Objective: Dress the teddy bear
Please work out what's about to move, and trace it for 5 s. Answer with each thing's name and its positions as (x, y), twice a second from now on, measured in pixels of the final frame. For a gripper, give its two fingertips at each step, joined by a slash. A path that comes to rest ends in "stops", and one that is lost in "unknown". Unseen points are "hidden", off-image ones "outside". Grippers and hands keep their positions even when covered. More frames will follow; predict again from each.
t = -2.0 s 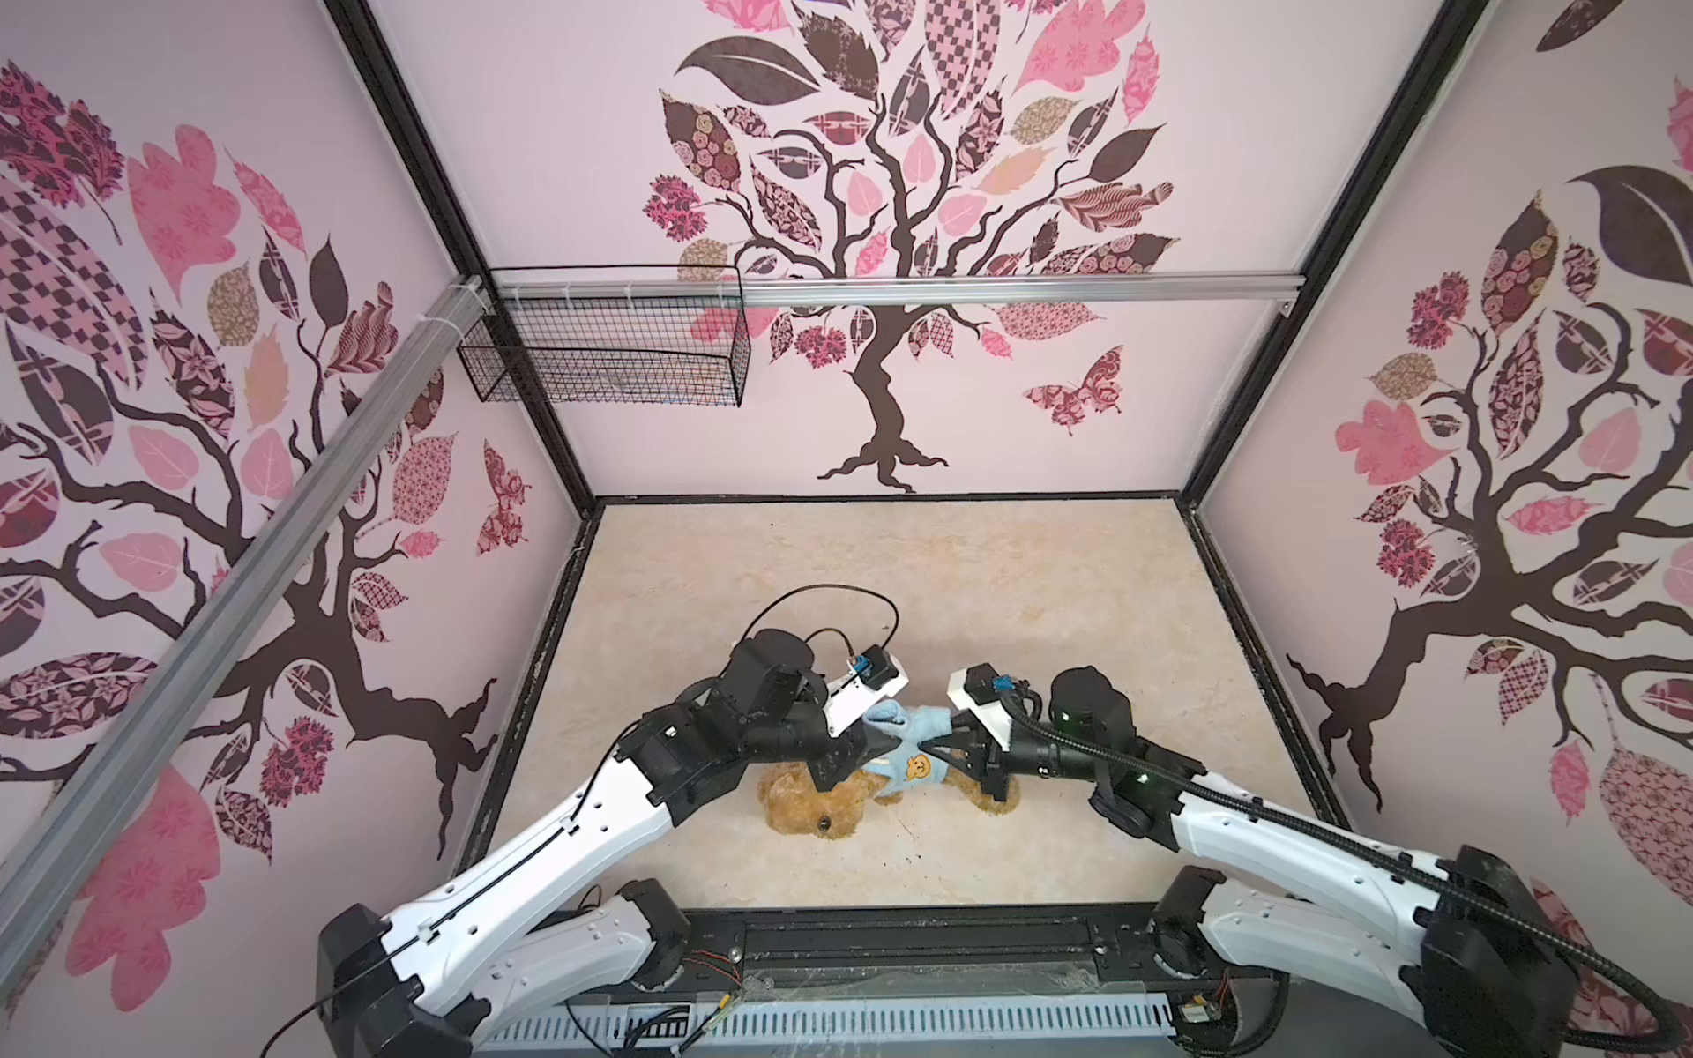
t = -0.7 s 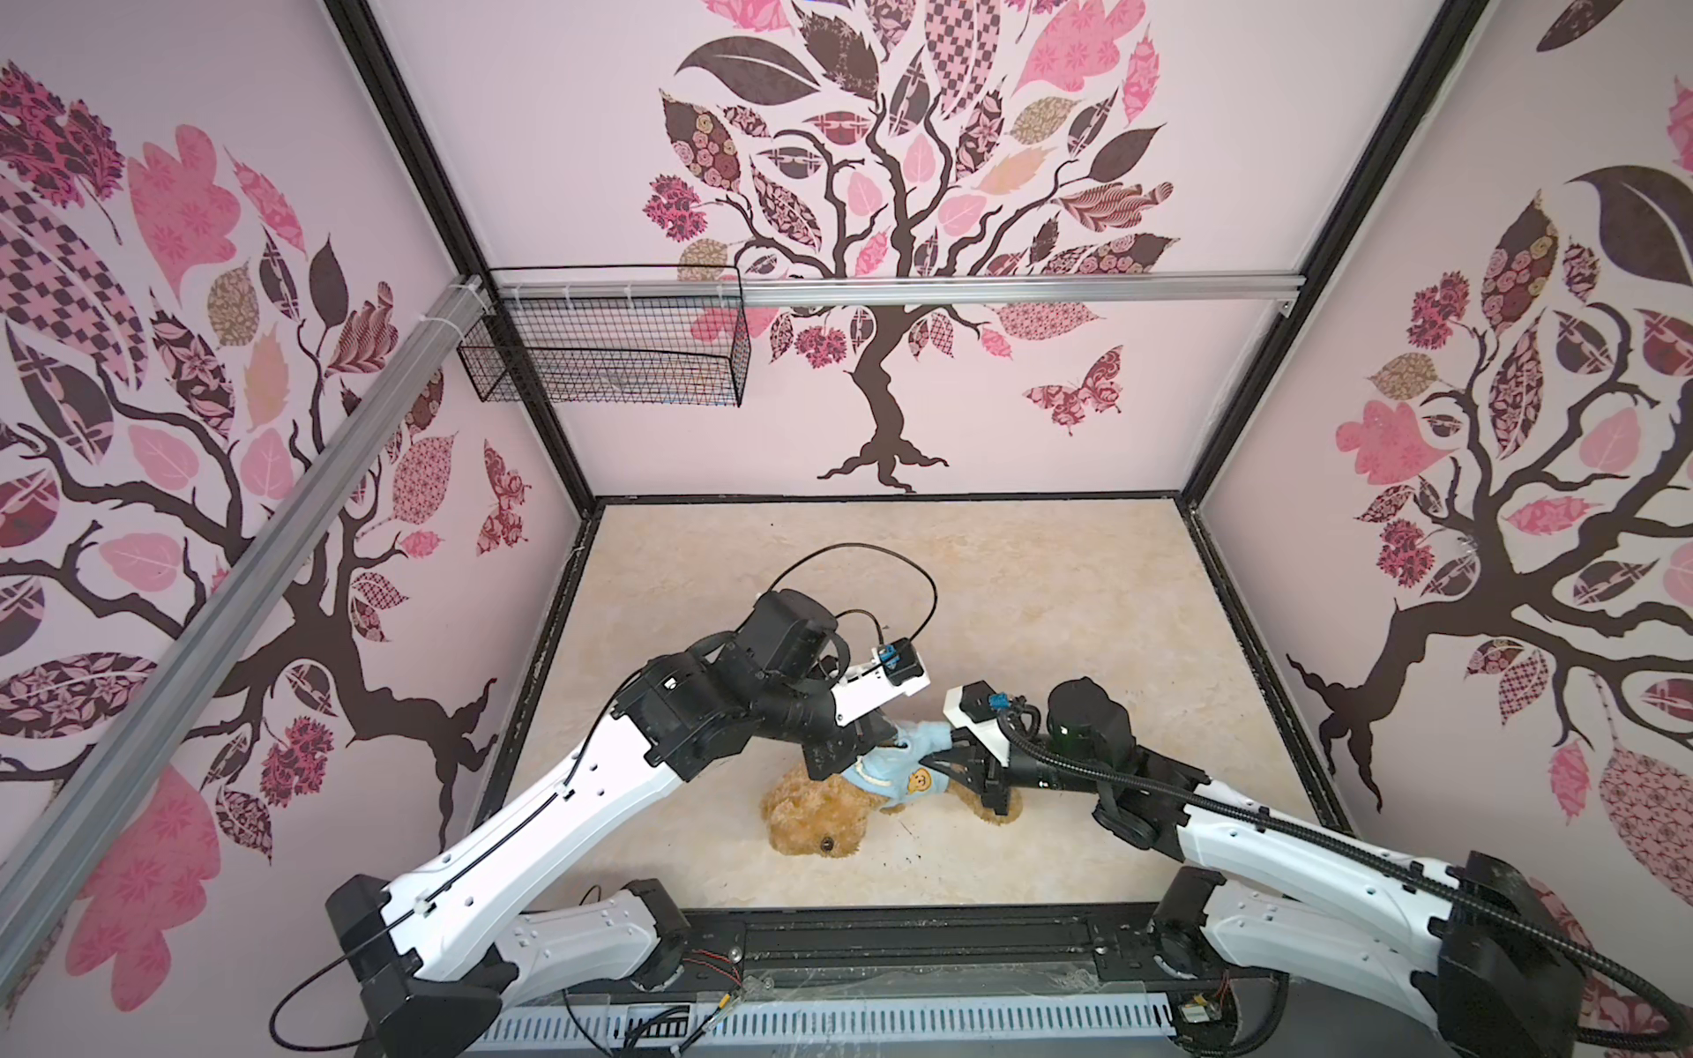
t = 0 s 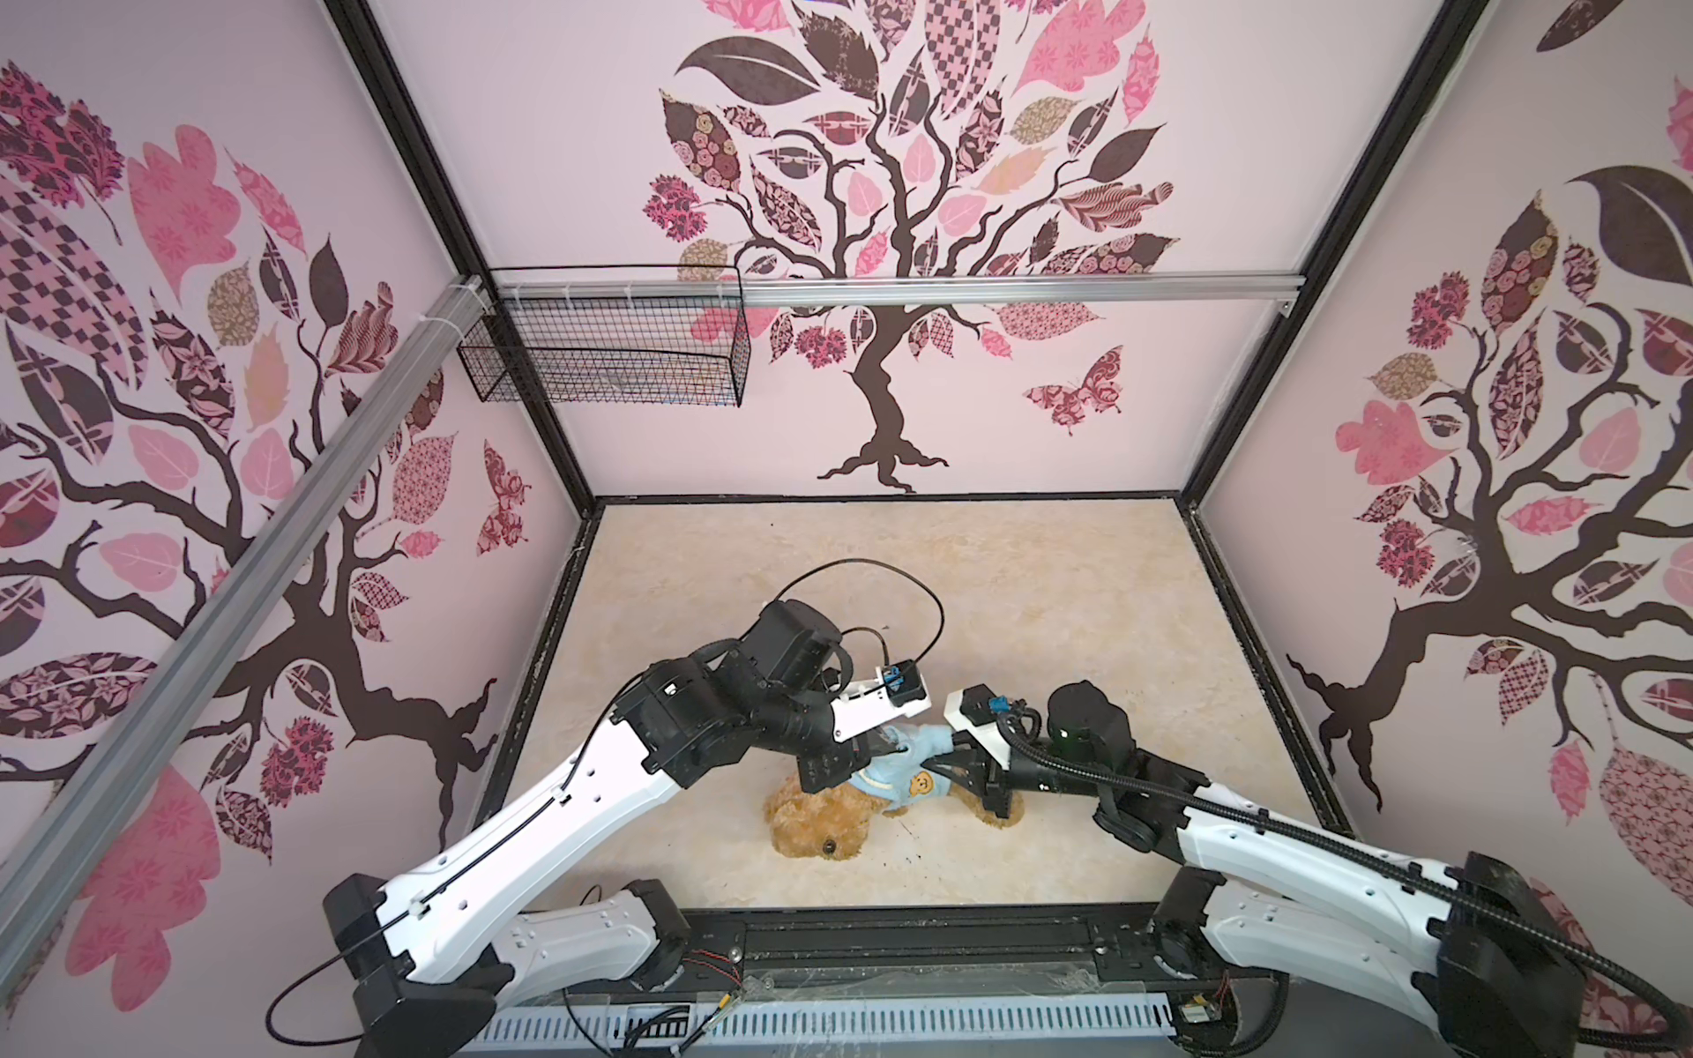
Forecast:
robot's left gripper: (886, 742)/(888, 750) (893, 747)/(897, 766) (913, 735)/(921, 767) (915, 744)/(916, 746) (883, 700)/(884, 702) (878, 723)/(879, 725) (879, 695)/(890, 719) (909, 726)/(919, 752) (912, 738)/(913, 740) (890, 695)/(891, 696) (884, 708)/(885, 709)

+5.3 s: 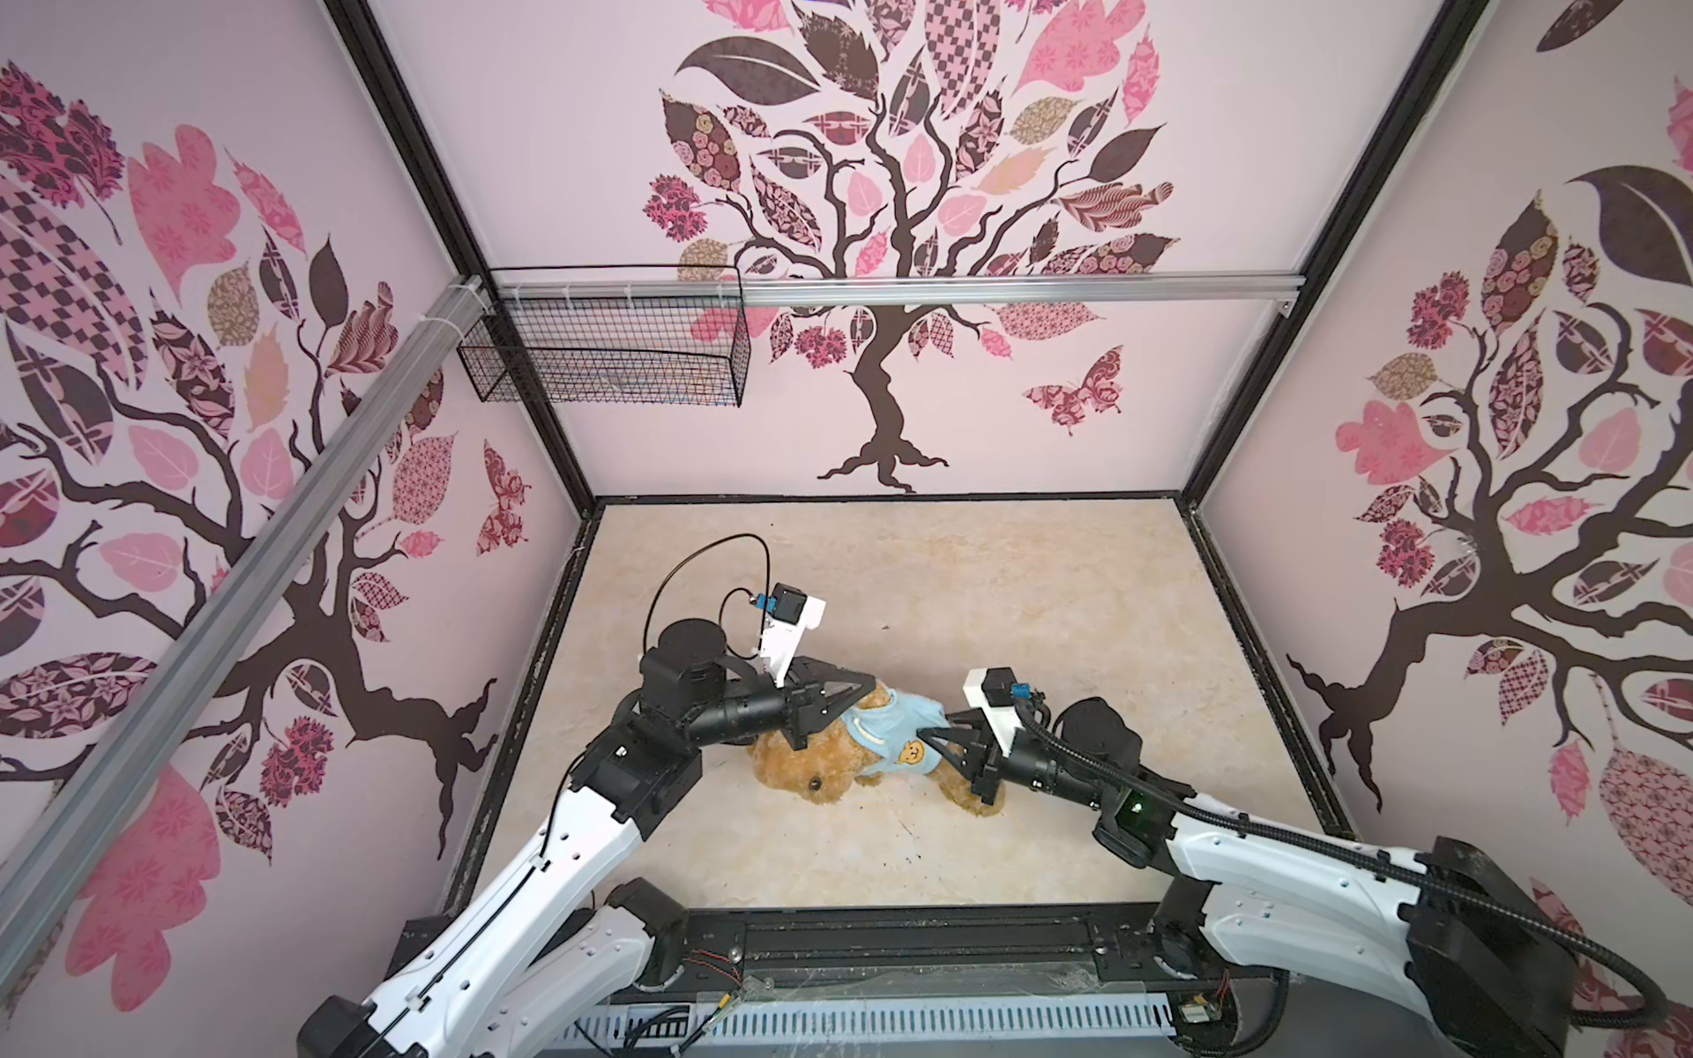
brown teddy bear: (876, 751) (882, 775) (886, 791) (885, 790) (885, 774) (886, 758) (888, 759) (892, 761) (892, 768) (900, 770) (907, 779)
light blue shirt: (897, 733) (894, 756) (895, 770) (898, 769) (903, 755) (903, 736) (900, 735) (902, 740) stops
robot's left gripper: (872, 680)/(873, 681) (863, 714)/(875, 733) (900, 720)/(910, 746) (911, 740)/(915, 755) (895, 690)/(896, 691) (898, 696)/(899, 697) (911, 706)/(912, 707) (913, 714)/(914, 715) (904, 714)/(905, 715) (907, 714)/(908, 715) (923, 724)/(924, 725)
robot's right gripper: (920, 730)/(923, 724) (919, 758)/(922, 752) (918, 767)/(921, 760) (917, 768)/(920, 761) (918, 740)/(922, 734) (925, 736)/(954, 695) (901, 743)/(925, 691) (890, 736)/(903, 715) (892, 753)/(910, 724) (915, 761)/(942, 710) (901, 757)/(919, 719)

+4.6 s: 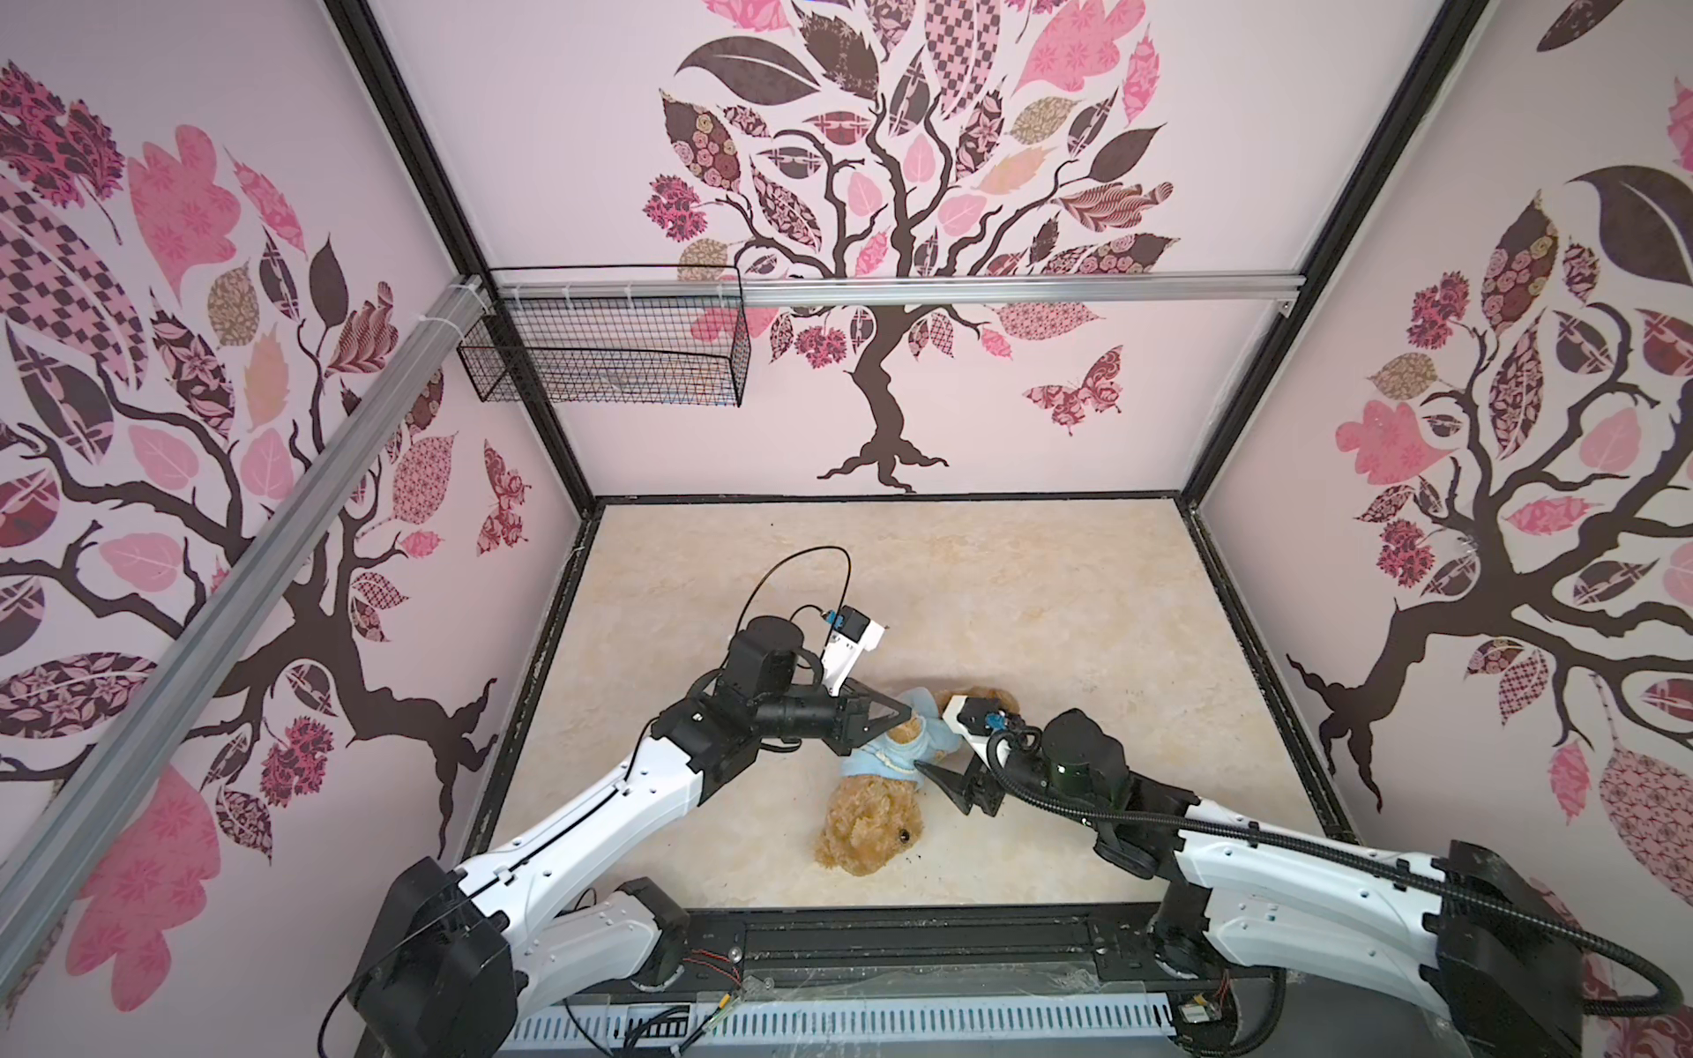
brown teddy bear: (902, 770) (908, 782) (914, 794) (918, 802) (918, 804) (923, 791) (935, 772) (937, 768) (932, 770) (921, 756) (907, 732)
light blue shirt: (902, 738) (903, 752) (904, 766) (905, 776) (905, 780) (910, 767) (919, 752) (922, 749) (916, 753) (906, 740) (896, 716)
robot's left gripper: (908, 714)/(909, 714) (921, 721)/(923, 722) (897, 706)/(910, 723) (916, 737)/(925, 763) (917, 756)/(921, 771) (927, 741)/(928, 742) (941, 731)/(942, 732) (933, 723)/(934, 724) (935, 720)/(936, 721) (918, 712)/(919, 712) (898, 724)/(899, 726)
robot's right gripper: (915, 765)/(942, 712) (903, 749)/(914, 727) (907, 775)/(909, 768) (905, 782)/(907, 776) (904, 785)/(906, 779) (904, 783)/(919, 745) (910, 744)/(921, 723) (913, 749)/(933, 722) (913, 752)/(932, 725) (900, 749)/(922, 724) (896, 760)/(918, 731)

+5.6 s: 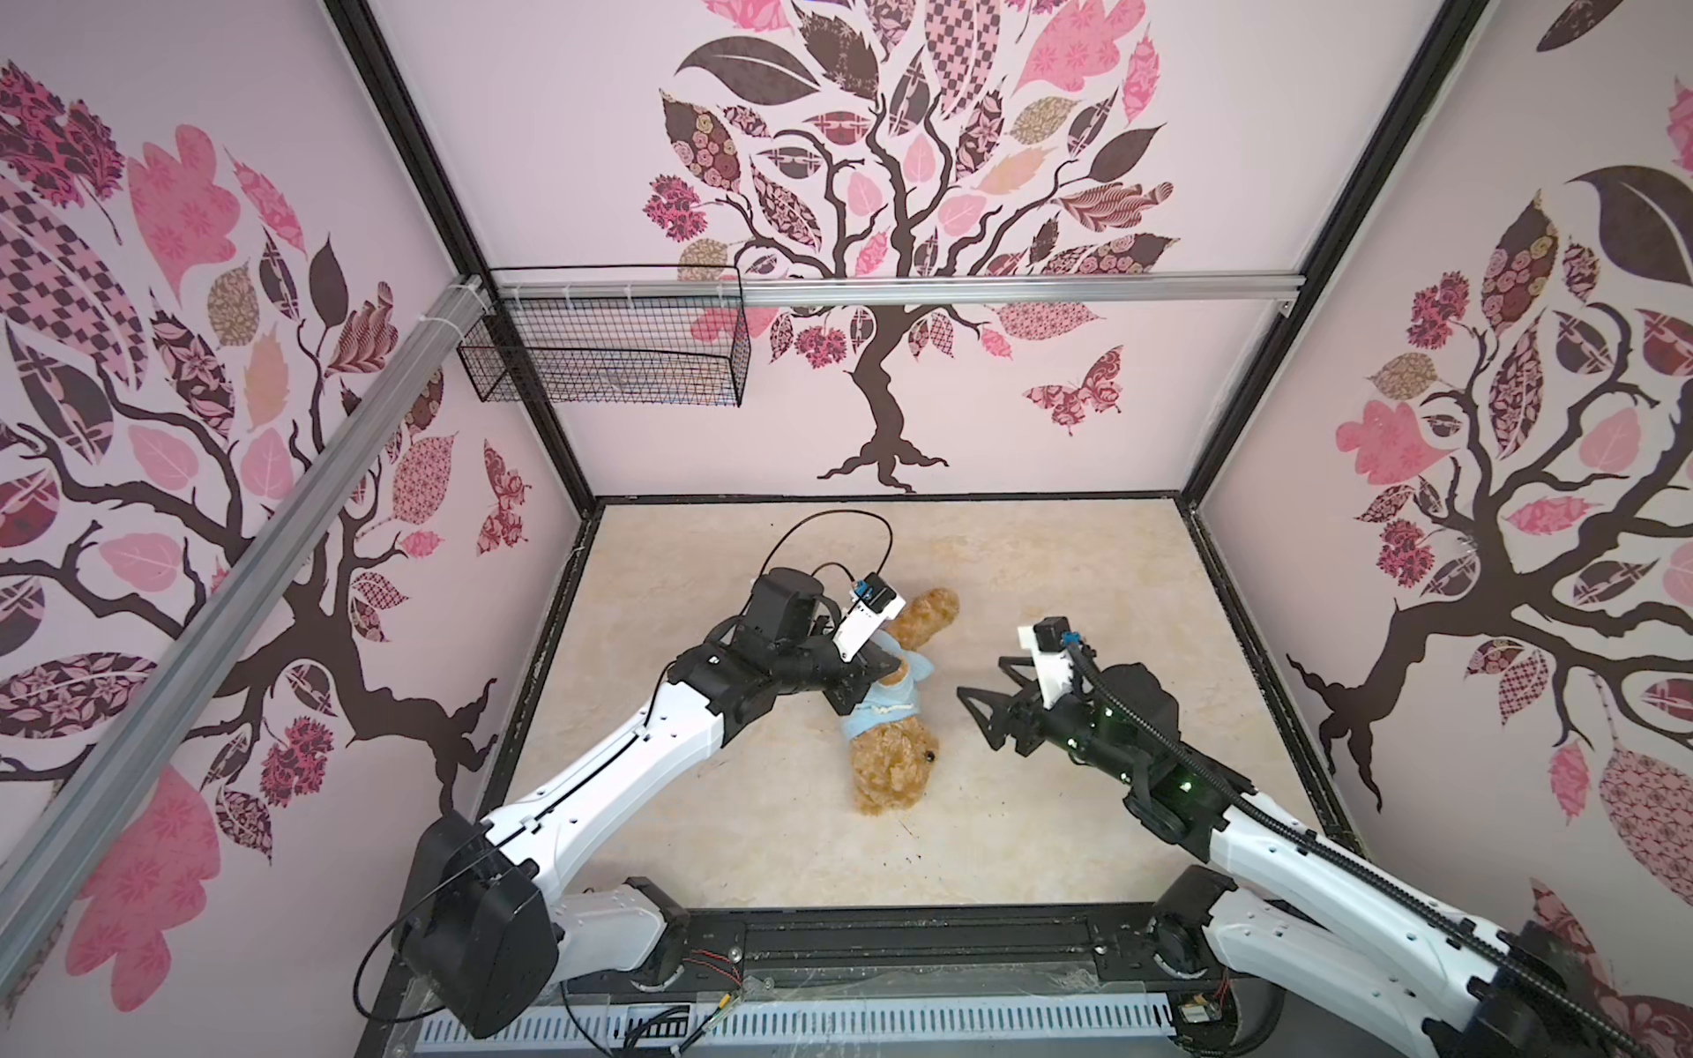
brown teddy bear: (892, 704) (925, 732) (948, 747) (958, 743) (947, 751) (914, 778) (907, 783) (907, 781) (908, 776) (912, 766) (922, 745)
light blue shirt: (884, 688) (920, 716) (946, 730) (955, 725) (958, 735) (927, 773) (920, 780) (916, 776) (921, 773) (931, 759) (931, 719)
robot's left gripper: (896, 663)/(897, 664) (953, 710)/(957, 716) (940, 699)/(975, 736) (902, 747)/(949, 761) (916, 753)/(931, 764) (875, 770)/(878, 789) (875, 766)/(879, 788) (869, 752)/(879, 808) (866, 772)/(873, 803) (872, 777)/(874, 786) (888, 744)/(891, 748)
robot's right gripper: (960, 689)/(1000, 662) (1014, 669)/(1054, 665) (997, 666)/(1024, 661) (983, 728)/(1000, 724) (985, 749)/(1007, 743) (975, 731)/(985, 730) (963, 767)/(971, 766) (964, 769)/(965, 769) (975, 750)/(975, 750) (991, 747)/(991, 747) (997, 711)/(1008, 705)

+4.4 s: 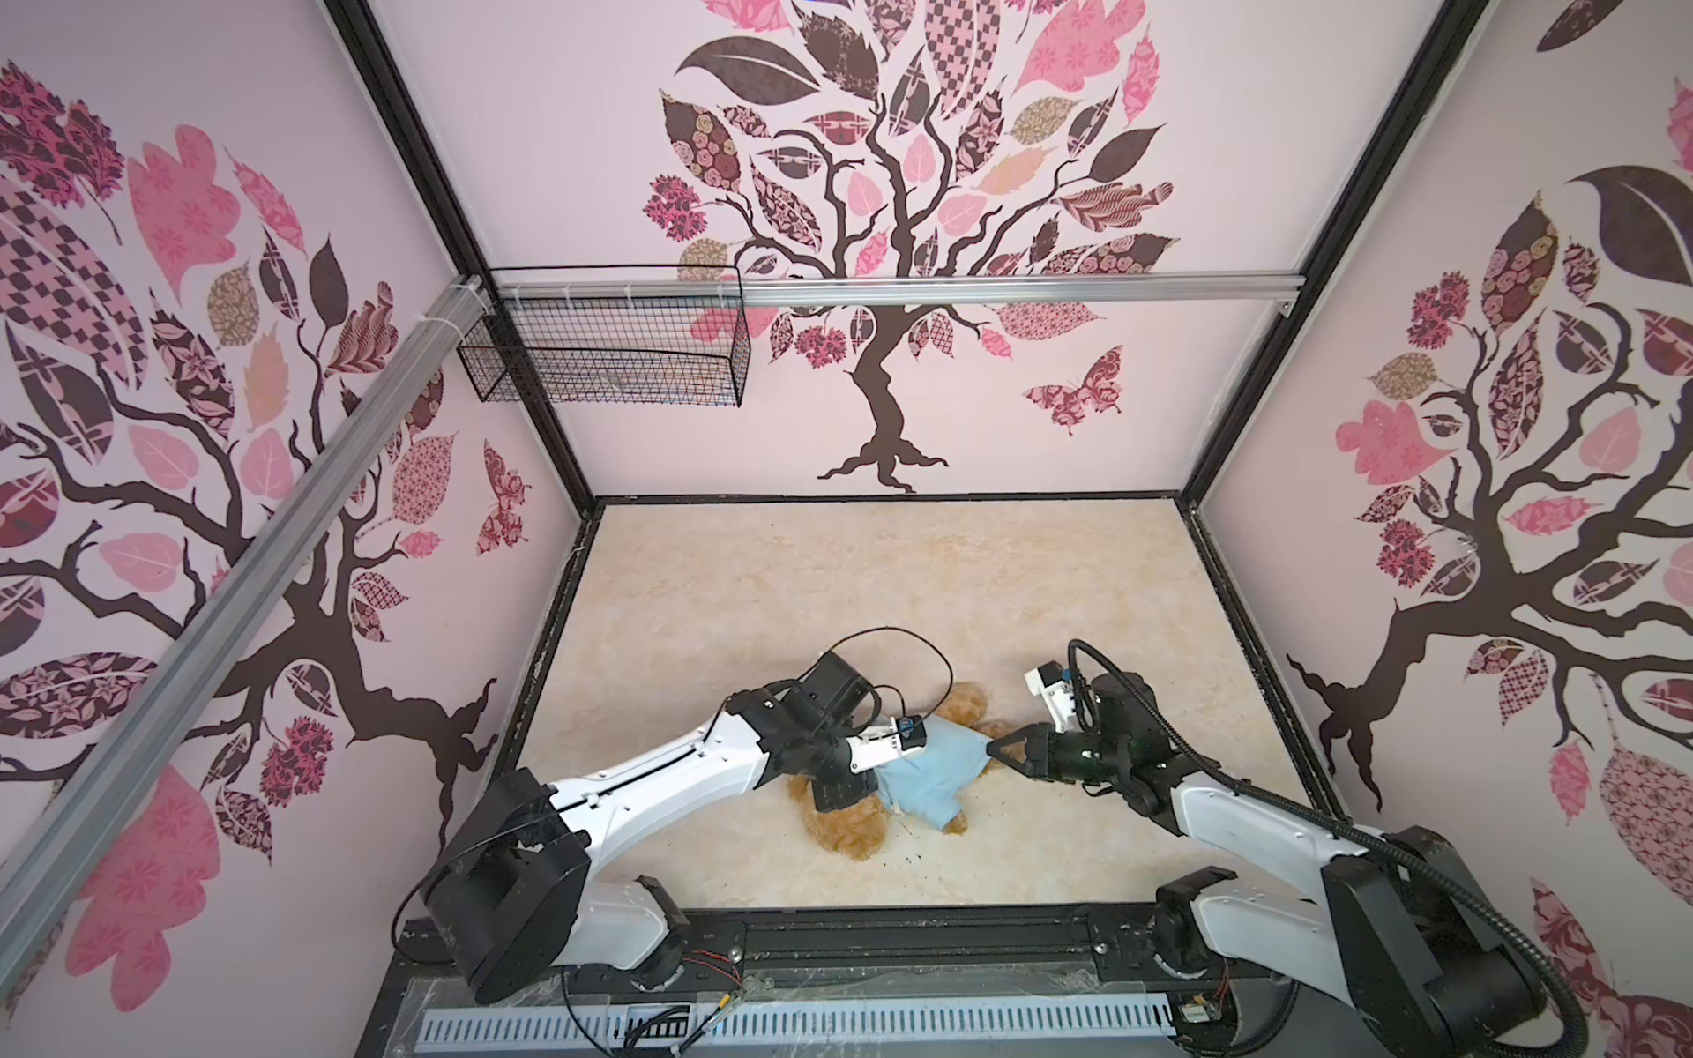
brown teddy bear: (910, 770) (920, 749) (929, 740) (936, 744) (939, 737) (938, 723) (937, 709) (937, 714) (939, 731) (941, 743) (942, 749)
light blue shirt: (931, 767) (931, 727) (933, 708) (937, 710) (940, 705) (941, 695) (941, 684) (947, 697) (957, 726) (954, 741) (948, 745)
robot's left gripper: (870, 778)/(872, 787) (883, 757)/(886, 762) (914, 747)/(917, 746) (912, 764)/(922, 762) (878, 730)/(921, 756) (925, 746)/(969, 807) (921, 722)/(922, 724) (906, 704)/(907, 704) (896, 722)/(897, 722) (853, 733)/(864, 728) (801, 724)/(840, 721)
robot's right gripper: (990, 748)/(991, 748) (999, 713)/(1010, 708) (996, 711)/(1010, 705) (971, 712)/(979, 708) (980, 685)/(982, 684) (979, 685)/(980, 685) (983, 685)/(1002, 685) (982, 705)/(1006, 700) (1002, 727)/(1003, 727) (991, 726)/(995, 727) (988, 687)/(1003, 684)

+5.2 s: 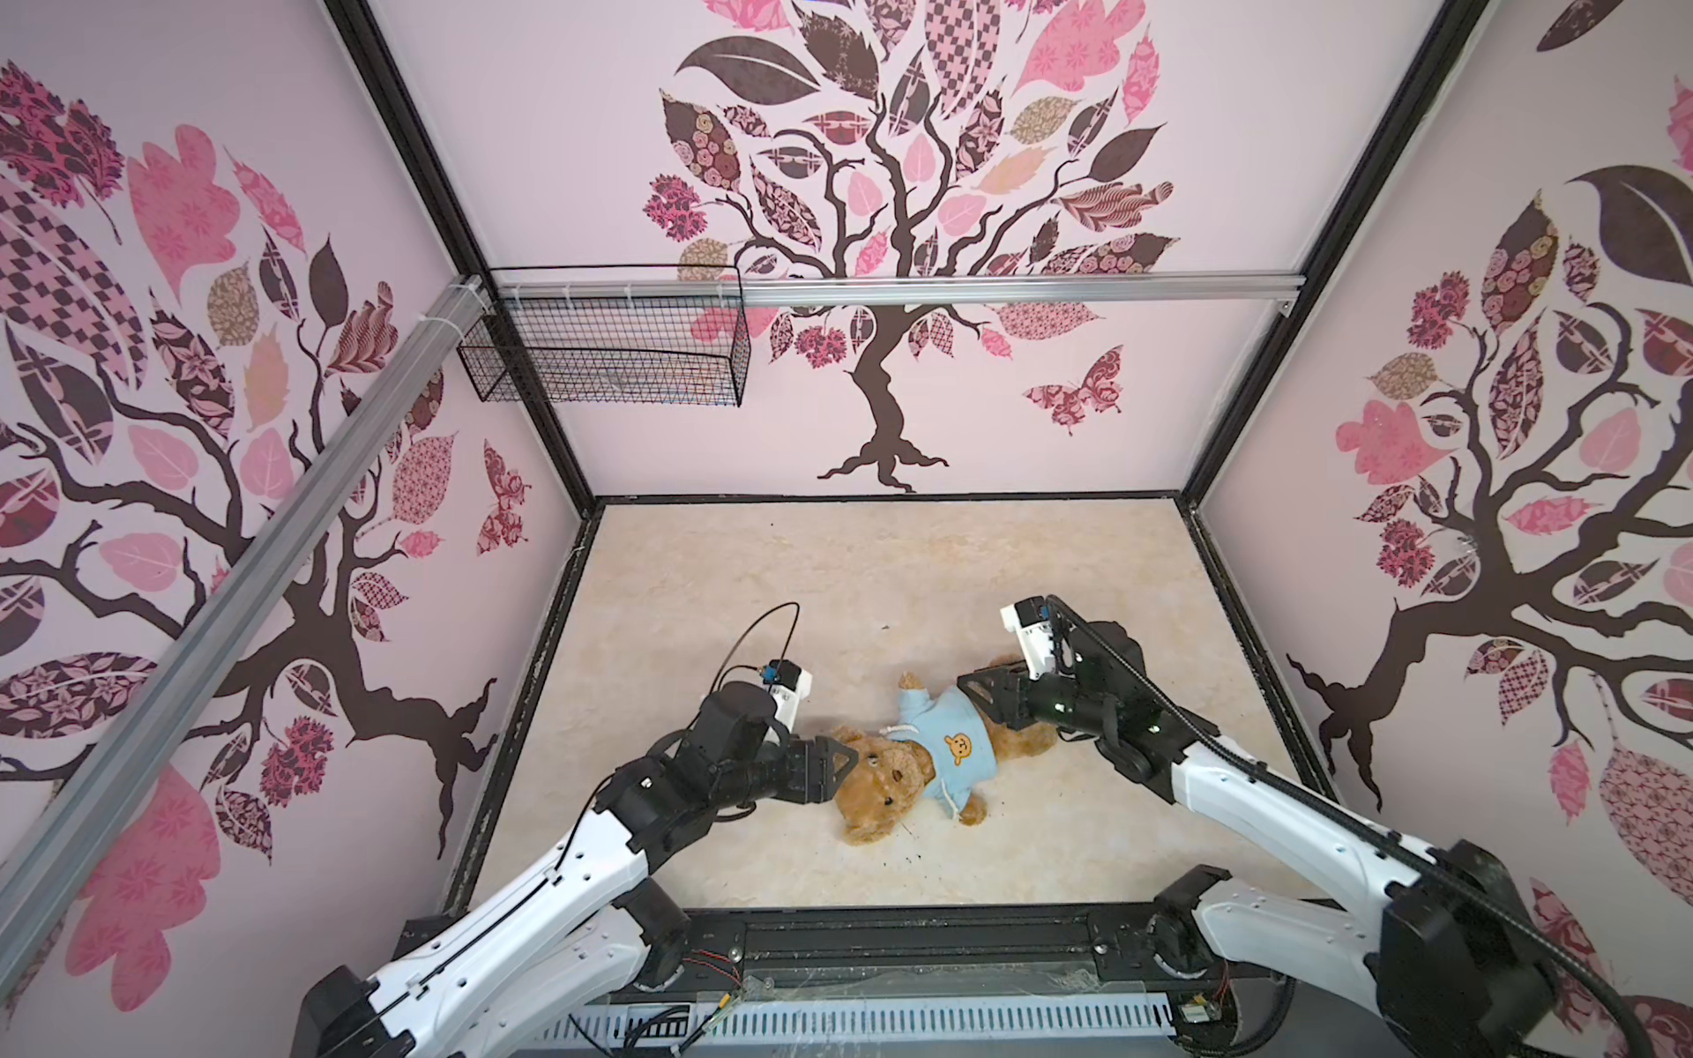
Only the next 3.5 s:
robot's left gripper: (816, 754)/(856, 761) (834, 798)/(879, 806) (821, 700)/(864, 699) (740, 630)/(796, 627) (624, 642)/(689, 626) (639, 641)/(704, 631) stops
robot's right gripper: (959, 680)/(975, 676) (961, 682)/(982, 678) (969, 720)/(989, 720) (992, 667)/(1029, 662) (1075, 644)/(1142, 649) (1062, 625)/(1127, 626) (1079, 637)/(1143, 642) (1078, 629)/(1141, 634)

